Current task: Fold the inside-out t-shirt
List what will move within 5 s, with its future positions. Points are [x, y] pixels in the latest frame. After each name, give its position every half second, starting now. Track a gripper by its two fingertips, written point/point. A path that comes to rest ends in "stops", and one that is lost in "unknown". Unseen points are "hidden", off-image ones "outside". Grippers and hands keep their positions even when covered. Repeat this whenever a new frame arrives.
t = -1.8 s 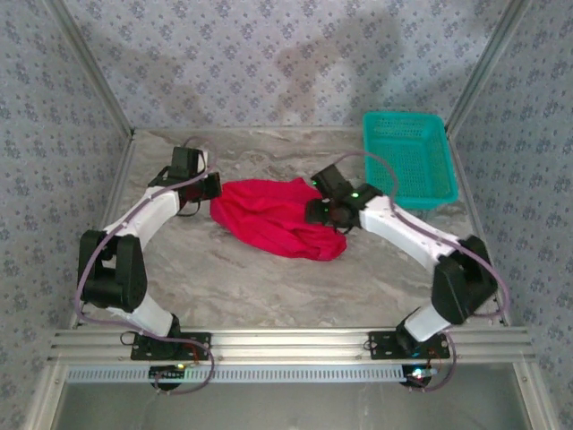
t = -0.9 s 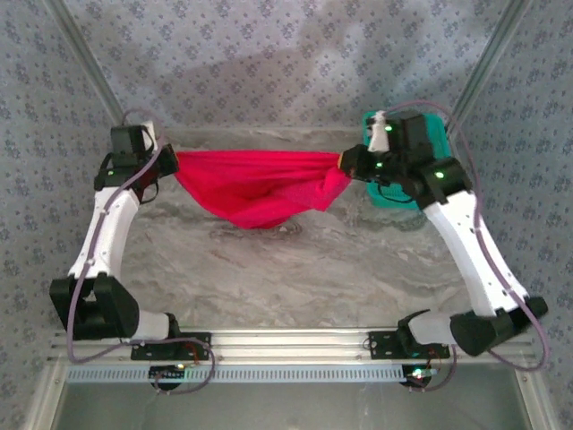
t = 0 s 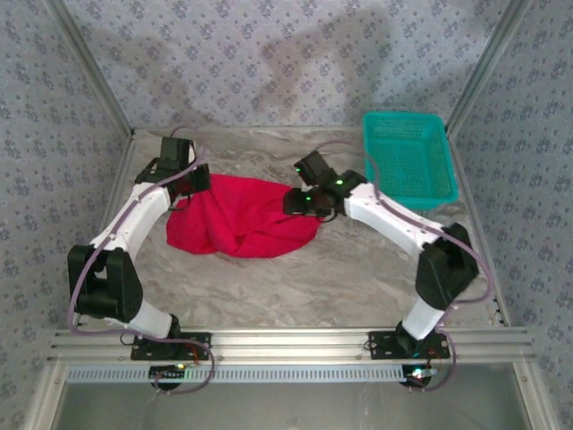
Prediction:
red t-shirt: [244, 218] [244, 218] [243, 198] [266, 200] [264, 218] [264, 220] [263, 220] [268, 224] [274, 230] stops
robot's left gripper: [203, 179]/[203, 179] [193, 180]/[193, 180] [178, 163]/[178, 163] [208, 153]/[208, 153] [235, 189]/[254, 193] [260, 206]/[277, 210] [266, 193]/[266, 193] [247, 189]/[247, 189] [252, 199]/[252, 199] [249, 198]/[249, 198] [237, 189]/[237, 189]
robot's right gripper: [289, 207]/[307, 208] [265, 218]/[269, 218] [293, 157]/[293, 157] [322, 145]/[328, 149] [305, 207]/[321, 211] [304, 222]/[319, 225] [295, 216]/[296, 217] [323, 240]/[323, 240] [279, 217]/[283, 218] [265, 220]/[273, 221] [280, 189]/[280, 189]

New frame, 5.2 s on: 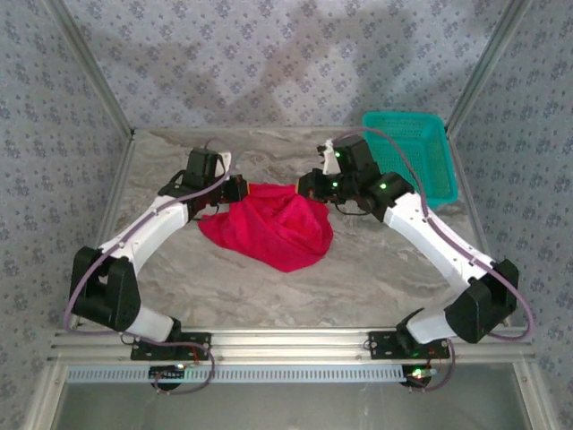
red t-shirt: [272, 226] [272, 227] [272, 227] [271, 224] [267, 214] [270, 223] stops
robot's left gripper: [245, 188]/[245, 188] [250, 199]/[261, 200] [267, 215]/[281, 215] [276, 209]/[276, 209] [252, 155]/[252, 155] [258, 191]/[258, 191] [252, 186]/[252, 186] [243, 175]/[243, 175] [242, 166]/[242, 166] [223, 161]/[223, 161] [238, 175]/[238, 175]
robot's right gripper: [298, 188]/[298, 188] [307, 204]/[307, 204] [306, 203]/[306, 203] [309, 202]/[309, 202] [317, 221]/[318, 222] [288, 206]/[295, 207] [265, 202]/[272, 203] [286, 173]/[286, 173] [272, 208]/[287, 209] [291, 184]/[291, 184] [312, 196]/[312, 196]

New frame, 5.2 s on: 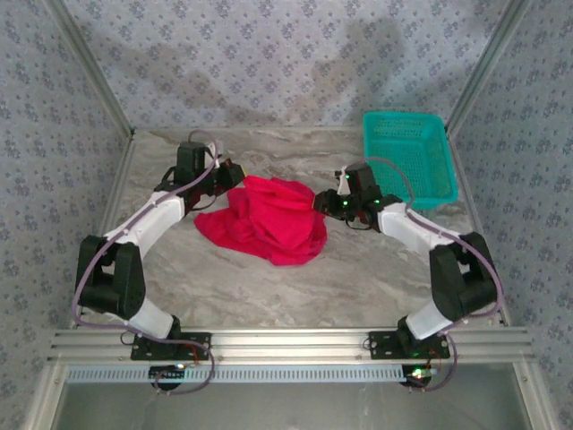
red t-shirt: [269, 221] [269, 222] [269, 222] [269, 221] [272, 217] [283, 213] [293, 213] [290, 217] [287, 212] [266, 196] [269, 201]
robot's left gripper: [244, 173]/[244, 173] [258, 177]/[258, 177] [258, 177]/[258, 177] [257, 176]/[257, 176] [257, 154]/[257, 154] [258, 158]/[264, 156] [209, 221]/[227, 216] [214, 229]/[230, 223] [216, 215]/[216, 215] [165, 153]/[165, 153] [184, 172]/[195, 168]
robot's right gripper: [314, 204]/[321, 207] [277, 200]/[292, 198] [269, 192]/[283, 192] [274, 178]/[276, 178] [298, 158]/[298, 158] [341, 155]/[341, 155] [326, 137]/[342, 148] [316, 238]/[335, 239] [321, 236]/[321, 236] [363, 180]/[363, 180] [336, 181]/[347, 185]

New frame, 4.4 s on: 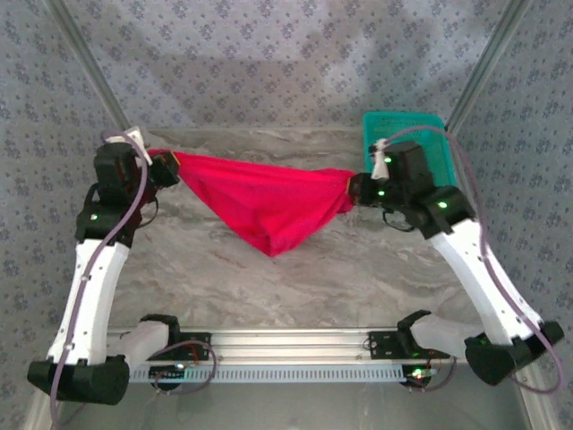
red t-shirt: [265, 195] [268, 200] [272, 205] [273, 207] [273, 207] [273, 207] [272, 207] [263, 204] [257, 210] [251, 221] [245, 239]
robot's left gripper: [171, 157]/[171, 157] [183, 160]/[187, 158] [242, 202]/[263, 201] [282, 247]/[284, 247] [259, 188]/[259, 188] [245, 235]/[265, 234] [262, 230]/[262, 230] [218, 174]/[218, 174] [196, 151]/[196, 151] [194, 163]/[194, 163] [210, 197]/[210, 197]
robot's right gripper: [351, 186]/[351, 186] [346, 178]/[348, 179] [337, 197]/[352, 201] [339, 207]/[354, 212] [325, 216]/[341, 219] [327, 212]/[343, 216] [325, 213]/[345, 218] [328, 186]/[328, 187] [332, 173]/[332, 173] [342, 176]/[342, 176] [291, 232]/[311, 231]

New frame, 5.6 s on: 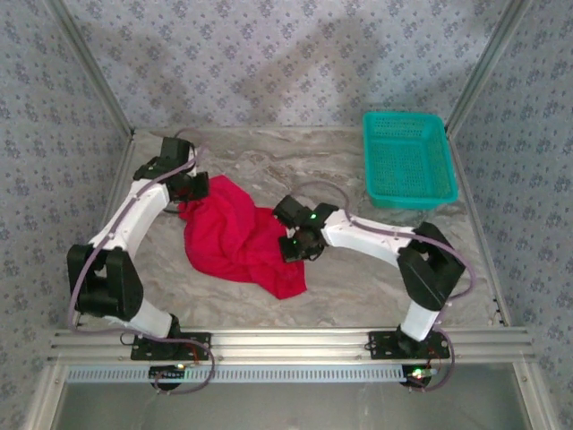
red t-shirt: [245, 239] [256, 225] stops
robot's left gripper: [203, 191]/[203, 191] [199, 180]/[203, 179] [257, 200]/[274, 207] [283, 217]/[292, 221] [278, 188]/[278, 188] [279, 209]/[279, 209] [276, 206]/[276, 206] [272, 202]/[272, 202] [269, 192]/[269, 192] [261, 195]/[271, 195] [276, 204]/[290, 209]
robot's right gripper: [291, 256]/[291, 256] [329, 206]/[329, 206] [322, 200]/[322, 200] [322, 201]/[322, 201] [336, 202]/[336, 202] [320, 208]/[331, 209] [280, 221]/[291, 223] [283, 204]/[283, 205] [296, 196]/[296, 196] [304, 203]/[304, 203] [299, 204]/[299, 204]

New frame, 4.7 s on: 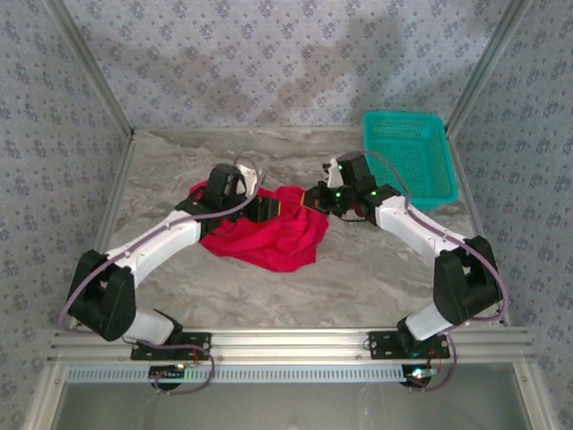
robot's left gripper: [266, 204]/[278, 206] [281, 202]/[295, 208] [293, 204]/[293, 204] [278, 164]/[278, 164] [282, 212]/[297, 216] [290, 202]/[290, 202] [293, 207]/[293, 207] [289, 190]/[289, 190] [287, 188]/[287, 188] [284, 188]/[284, 188] [274, 184]/[274, 184]
robot's right gripper: [302, 202]/[302, 202] [298, 201]/[298, 201] [311, 196]/[311, 196] [319, 190]/[319, 190] [313, 188]/[313, 188] [317, 189]/[318, 189] [318, 188]/[321, 189] [302, 204]/[310, 207] [289, 193]/[300, 196] [283, 194]/[283, 194] [312, 180]/[312, 180]

